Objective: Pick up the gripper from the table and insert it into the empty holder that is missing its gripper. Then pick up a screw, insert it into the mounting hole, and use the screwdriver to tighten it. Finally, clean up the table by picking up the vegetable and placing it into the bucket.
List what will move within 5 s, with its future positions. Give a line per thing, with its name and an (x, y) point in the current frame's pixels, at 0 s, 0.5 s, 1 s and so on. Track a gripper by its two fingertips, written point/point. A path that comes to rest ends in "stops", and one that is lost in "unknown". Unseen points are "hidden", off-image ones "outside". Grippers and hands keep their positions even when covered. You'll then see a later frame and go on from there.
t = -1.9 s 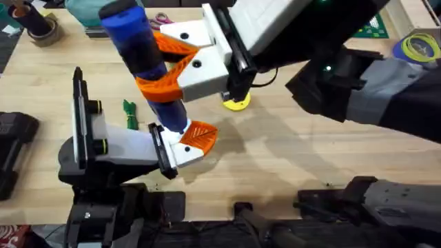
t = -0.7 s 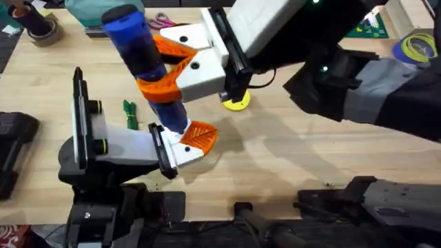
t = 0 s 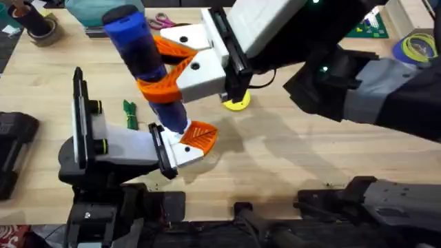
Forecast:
blue electric screwdriver: (147, 70) (148, 72) (149, 73) (143, 67) (169, 28) (263, 24) (303, 57) (310, 87) (310, 93) stops
left gripper: (217, 128)/(218, 131) (217, 128)/(218, 131) (217, 128)/(218, 131) (217, 128)/(218, 131) (217, 128)/(218, 131) (217, 128)/(218, 131) (217, 128)/(218, 131) (217, 128)/(218, 131) (211, 116)/(222, 139) (187, 91)/(214, 122) (138, 71)/(185, 84)
right gripper: (136, 81)/(141, 40) (138, 83)/(141, 43) (138, 85)/(142, 44) (132, 78)/(136, 35) (142, 17)/(148, 7) (236, 17)/(248, 2) (283, 60)/(294, 36) (293, 101)/(300, 77) (293, 81)/(316, 52) (306, 55)/(351, 23) (328, 57)/(386, 31)

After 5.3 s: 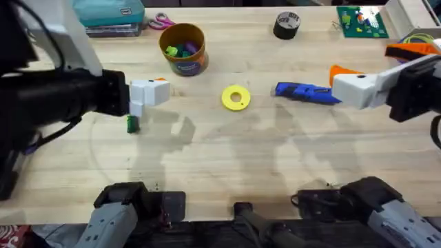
green toy vegetable bundle: (131, 116) (131, 116) (131, 116) (128, 118) (125, 120) (125, 120) (125, 120) (125, 120) (125, 120) (123, 117) (120, 110)
left gripper: (106, 77)/(164, 80) (92, 88)/(152, 88) (88, 99)/(136, 99) (112, 108)/(141, 107) (127, 104)/(131, 103) (96, 79)/(100, 77) (67, 68)/(79, 65) (53, 84)/(84, 74) (70, 120)/(113, 96) (106, 138)/(133, 116) (109, 122)/(129, 107)

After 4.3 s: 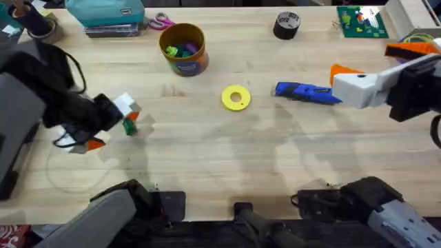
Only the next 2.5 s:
green toy vegetable bundle: (125, 120) (121, 113) (118, 106) (117, 75) (142, 22) (170, 29)
left gripper: (105, 144)/(135, 119) (108, 129)/(131, 110) (111, 113)/(126, 102) (112, 75)/(125, 68) (135, 18)/(148, 14) (163, 28)/(176, 23)

